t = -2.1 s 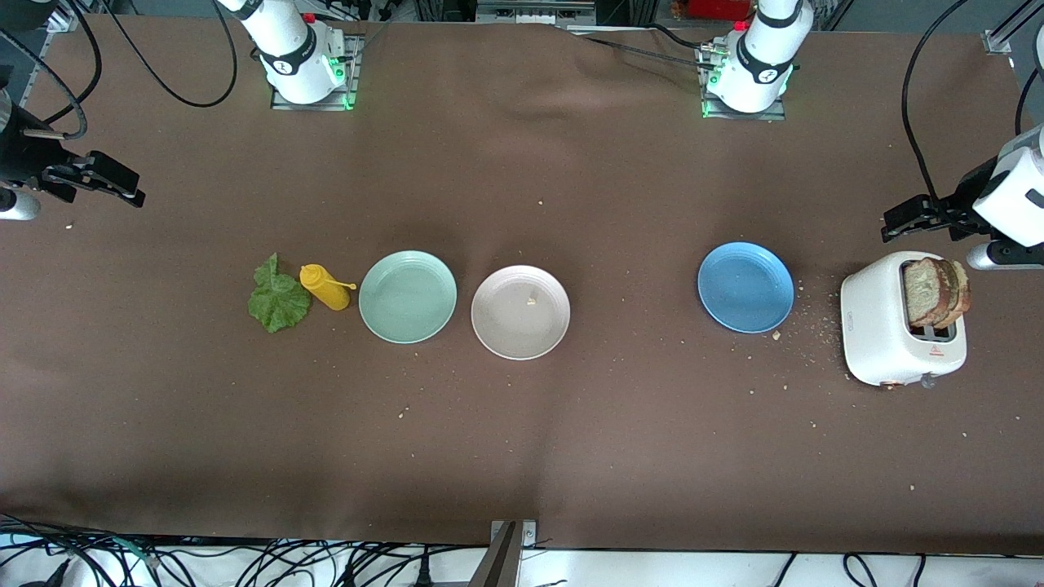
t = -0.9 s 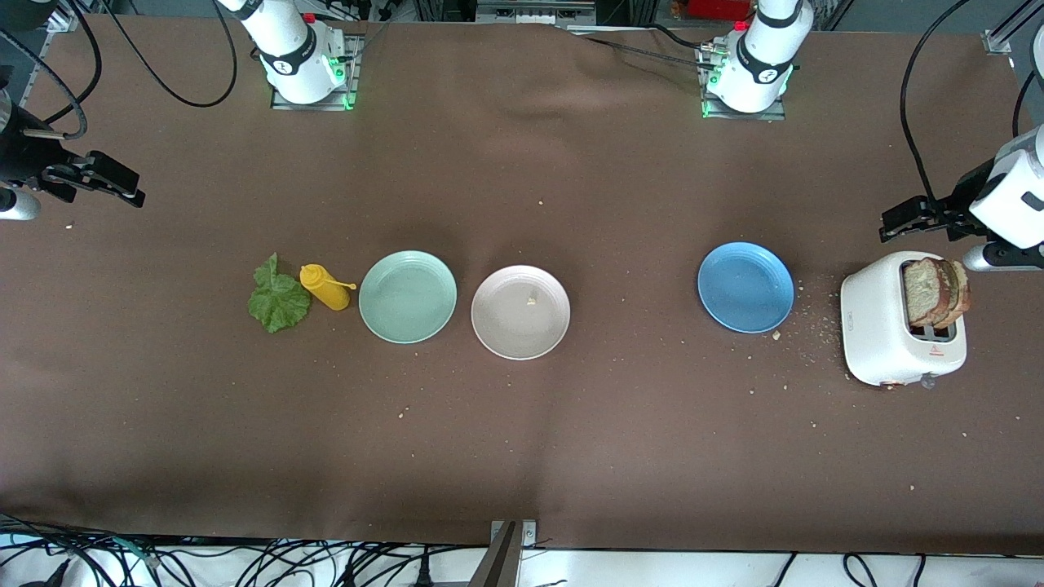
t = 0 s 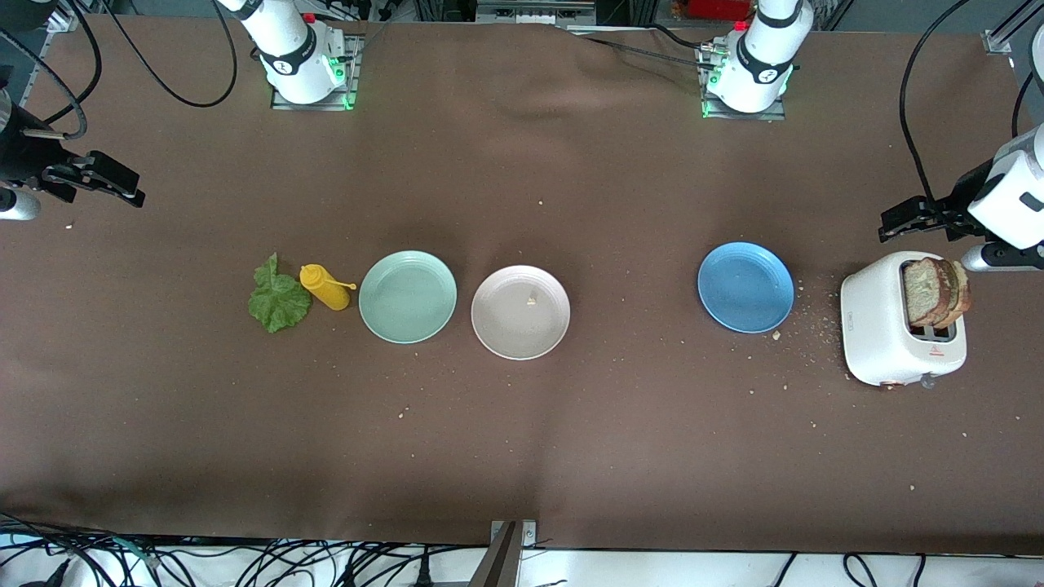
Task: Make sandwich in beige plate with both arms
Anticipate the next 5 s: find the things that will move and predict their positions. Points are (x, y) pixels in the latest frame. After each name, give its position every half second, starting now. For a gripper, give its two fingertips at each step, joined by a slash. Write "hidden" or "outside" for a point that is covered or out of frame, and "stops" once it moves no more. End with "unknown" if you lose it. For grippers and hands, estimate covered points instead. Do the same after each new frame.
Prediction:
robot's left gripper: (883, 235)/(945, 234) (882, 236)/(944, 235) (880, 237)/(942, 236) (880, 237)/(942, 236) (880, 237)/(942, 236) (880, 237)/(942, 236) (880, 237)/(942, 236) (877, 238)/(939, 237) (876, 239)/(937, 238) (877, 246)/(936, 245) (921, 242)/(977, 250)
robot's right gripper: (74, 197)/(138, 202) (74, 197)/(138, 202) (75, 197)/(139, 202) (85, 200)/(148, 204) (85, 200)/(147, 204) (86, 201)/(149, 206) (87, 202)/(149, 206) (87, 202)/(149, 206) (101, 210)/(162, 211) (108, 236)/(159, 220) (161, 264)/(187, 228)

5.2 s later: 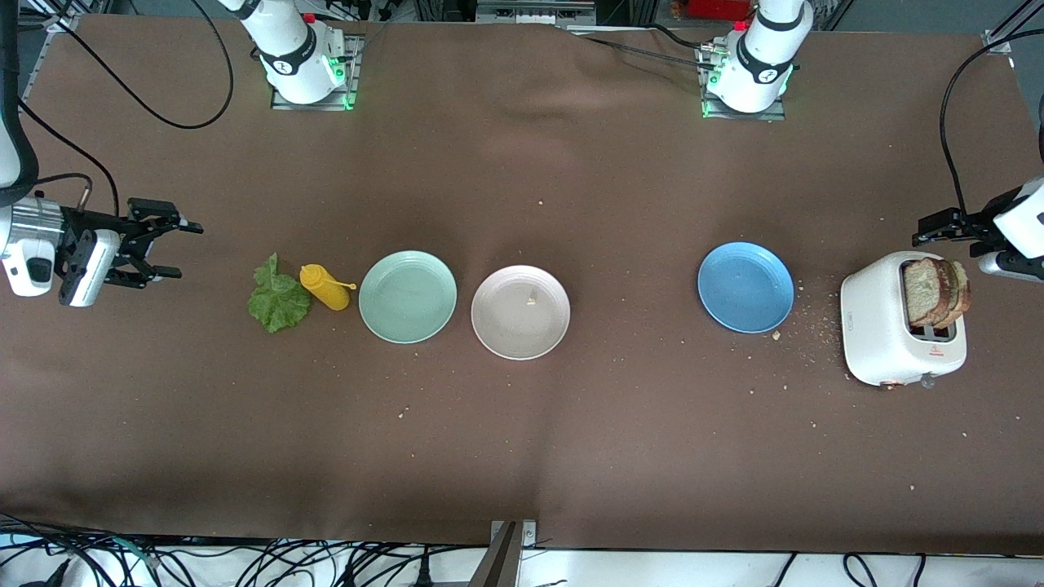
yellow mustard bottle: (325, 287) (325, 287) (325, 287) (325, 287) (325, 286) (325, 282) (303, 278) (263, 272) (261, 272) (276, 273) (290, 275)
bread slice: (925, 292) (925, 292) (925, 292) (921, 293) (919, 293) (920, 293) (850, 290) (719, 284) (630, 285) (558, 289) (495, 293)
robot's left gripper: (917, 242)/(971, 251) (908, 247)/(959, 256) (901, 259)/(950, 268) (904, 265)/(932, 271) (921, 272)/(926, 273) (953, 260)/(957, 261) (876, 269)/(880, 270) (728, 266)/(731, 267) (602, 255)/(605, 256) (528, 254)/(531, 255) (494, 266)/(497, 266)
robot's right gripper: (178, 271)/(199, 230) (230, 292)/(235, 245) (274, 300)/(272, 255) (316, 298)/(310, 256) (324, 302)/(319, 259) (337, 291)/(334, 265) (329, 281)/(327, 274) (282, 274)/(280, 269) (251, 265)/(249, 260) (265, 267)/(264, 262) (304, 272)/(303, 266)

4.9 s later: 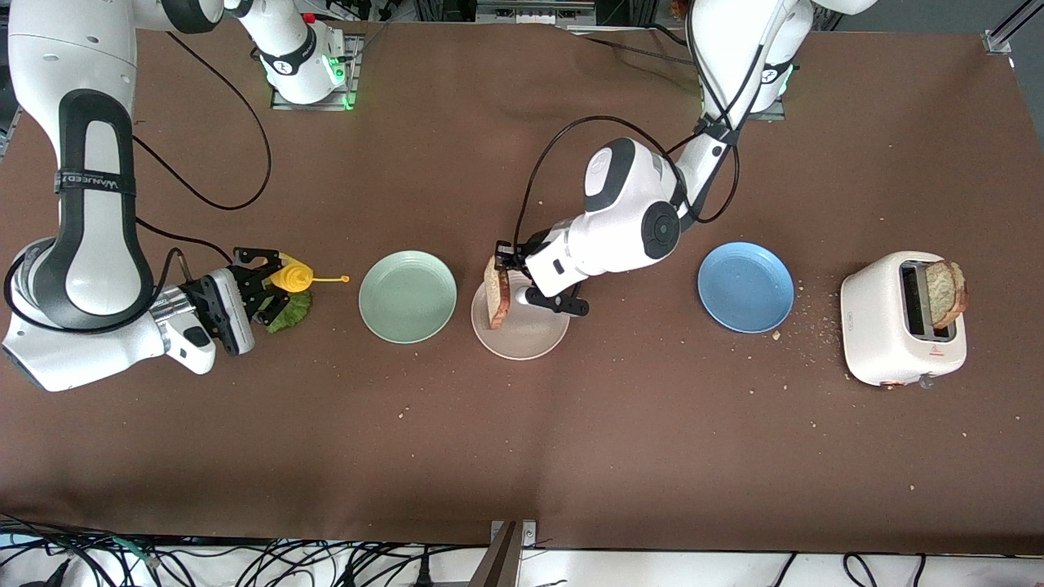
yellow mustard bottle: (289, 274) (306, 278) (327, 281) (352, 281) (388, 277) (421, 268) (396, 248) (382, 239) (373, 234) (364, 230) (345, 248)
bread slice: (496, 292) (499, 305) (517, 315) (530, 319) stops
robot's left gripper: (496, 264)/(500, 264) (496, 280)/(500, 280) (507, 297)/(533, 300) (554, 331)/(591, 330) (651, 341)/(693, 336) (763, 342)/(809, 335) (840, 300)/(893, 294) (886, 262)/(944, 256) (870, 260)/(929, 257) stops
robot's right gripper: (303, 271)/(302, 266) (321, 274)/(320, 269) (333, 278)/(332, 273) (357, 277)/(357, 272) (381, 273)/(381, 268) (408, 272)/(409, 267) (415, 258)/(417, 253) (395, 249)/(397, 244) (406, 239)/(408, 234) (394, 244)/(396, 239) (356, 266)/(358, 261)

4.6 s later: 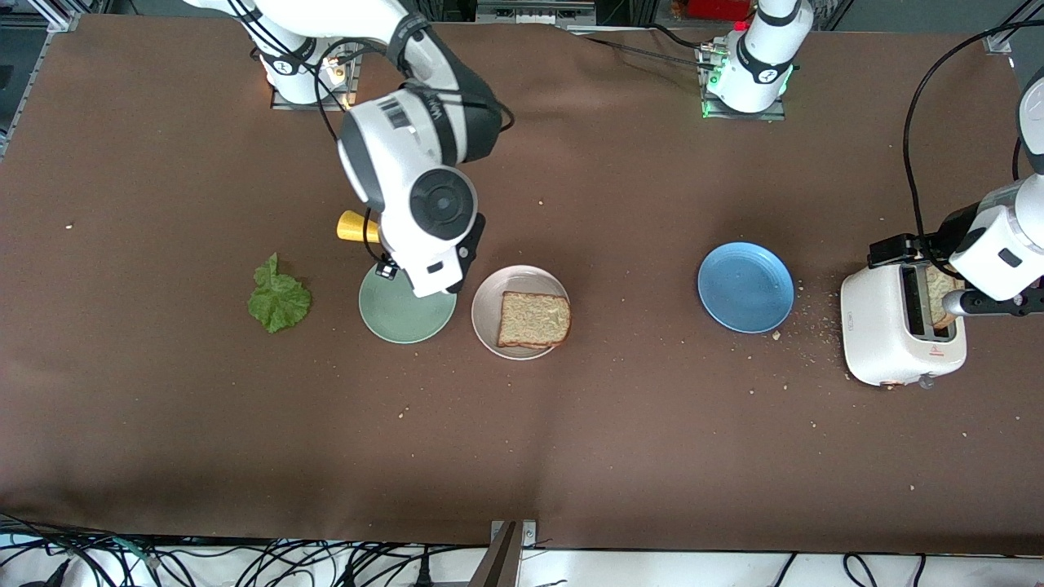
yellow mustard bottle: (362, 228) (339, 256) (316, 282) (300, 271) (311, 258) (321, 264) stops
robot's left gripper: (872, 261)/(932, 259) (869, 264)/(930, 263) (866, 265)/(927, 265) (872, 273)/(935, 273) (876, 274)/(939, 273) (877, 272)/(941, 272) (880, 270)/(944, 270) (884, 269)/(948, 269) (892, 268)/(957, 267) (911, 269)/(975, 265) (908, 269)/(971, 266)
robot's right gripper: (390, 246)/(392, 241) (342, 273)/(343, 268) (324, 279)/(323, 274) (315, 268)/(313, 263) (322, 256)/(320, 251) (339, 264)/(338, 260) (328, 280)/(318, 251) (268, 285)/(261, 252) (231, 309)/(241, 278) (233, 319)/(248, 291) (237, 311)/(250, 286)

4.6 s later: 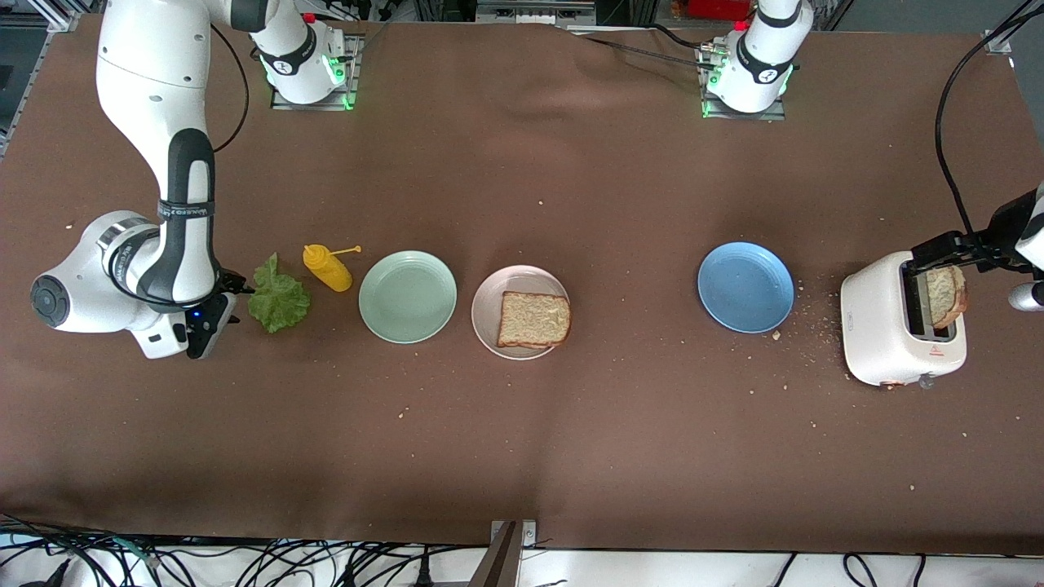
green lettuce leaf: (277, 298) (277, 298) (277, 298) (275, 298) (244, 316) (243, 296) (306, 275) (399, 273) (484, 303) (514, 323) (514, 324)
robot's right gripper: (234, 317)/(248, 290) (238, 311)/(251, 287) (245, 314)/(258, 291) (256, 303)/(257, 301) (216, 309)/(216, 308) (214, 287)/(215, 285) (277, 259)/(278, 258) (386, 258)/(387, 257) (483, 289)/(484, 289) (510, 314)/(511, 315) (509, 316)/(510, 317)

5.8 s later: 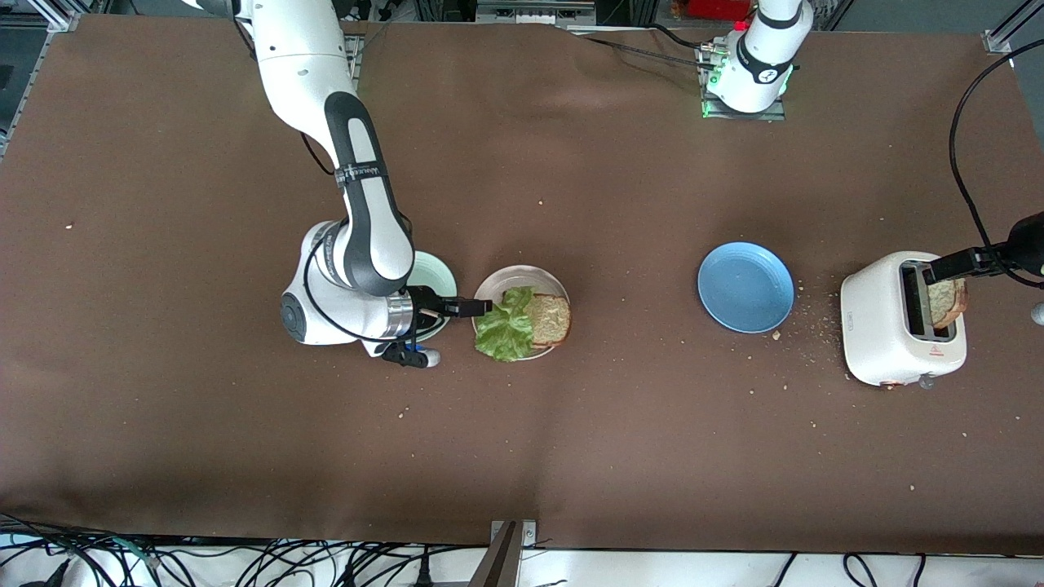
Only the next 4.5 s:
bread slice: (945, 293) (945, 293) (945, 293) (945, 293) (943, 293) (952, 297) (905, 300) (831, 301) (709, 306) (581, 311)
robot's left gripper: (926, 277)/(985, 269) (950, 288)/(1006, 285) (938, 296)/(990, 294) (939, 295)/(980, 293) (941, 283)/(948, 283) (951, 287)/(955, 287) (967, 281)/(972, 281) (857, 282)/(861, 282) (705, 280)/(709, 281) (593, 297)/(595, 298)
robot's right gripper: (460, 302)/(490, 305) (373, 293)/(419, 286) (246, 300)/(304, 285) (181, 272)/(244, 259) (168, 250)/(230, 242) (124, 213)/(186, 213) (97, 188)/(161, 191) (92, 181)/(157, 185) (83, 198)/(146, 204) (85, 197)/(148, 203)

